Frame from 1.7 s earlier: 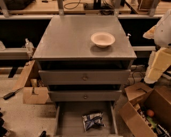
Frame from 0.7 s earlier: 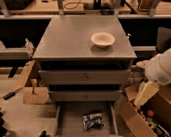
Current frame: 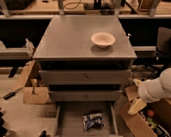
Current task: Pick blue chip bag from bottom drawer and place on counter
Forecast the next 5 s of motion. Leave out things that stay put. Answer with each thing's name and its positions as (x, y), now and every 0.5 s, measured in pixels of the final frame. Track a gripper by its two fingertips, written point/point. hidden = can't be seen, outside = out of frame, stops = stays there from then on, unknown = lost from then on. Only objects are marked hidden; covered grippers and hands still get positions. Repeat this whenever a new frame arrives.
robot gripper with yellow fingers: (134, 80)/(130, 113) (133, 78)/(128, 110) (129, 83)/(123, 114) (125, 90)/(117, 118) (123, 94)/(115, 120) (121, 97)/(112, 122) (114, 102)/(107, 128) (106, 107)/(101, 132) (98, 107)/(94, 131) (95, 105)/(91, 128) (95, 107)/(92, 128)

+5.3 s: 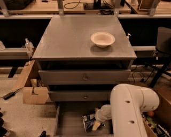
blue chip bag: (93, 121) (93, 121) (93, 121) (93, 121) (93, 121) (93, 121) (94, 119) (98, 125) (101, 124) (104, 119) (107, 114)
robot gripper with yellow fingers: (95, 108)/(93, 130) (94, 111)/(93, 128) (93, 115)/(93, 126) (93, 117)/(92, 124) (93, 117)/(92, 124) (93, 117)/(93, 123) (94, 115)/(94, 121) (99, 120)/(98, 127) (103, 119)/(102, 126) (106, 113)/(105, 121) (109, 108)/(108, 117)

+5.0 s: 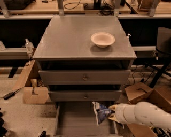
blue chip bag: (107, 114) (93, 97) (83, 74) (77, 53) (76, 40) (76, 28) (76, 20) (74, 17) (68, 10) (68, 5) (67, 18)
robot gripper with yellow fingers: (109, 108)/(108, 117) (96, 90)/(94, 99) (86, 66)/(84, 76) (80, 45)/(78, 55) (79, 33)/(76, 43) (78, 23)/(75, 31) (77, 16)/(75, 22) (75, 13)/(73, 19) (69, 6)/(67, 11) (69, 1)/(67, 6) (67, 1)/(66, 12)

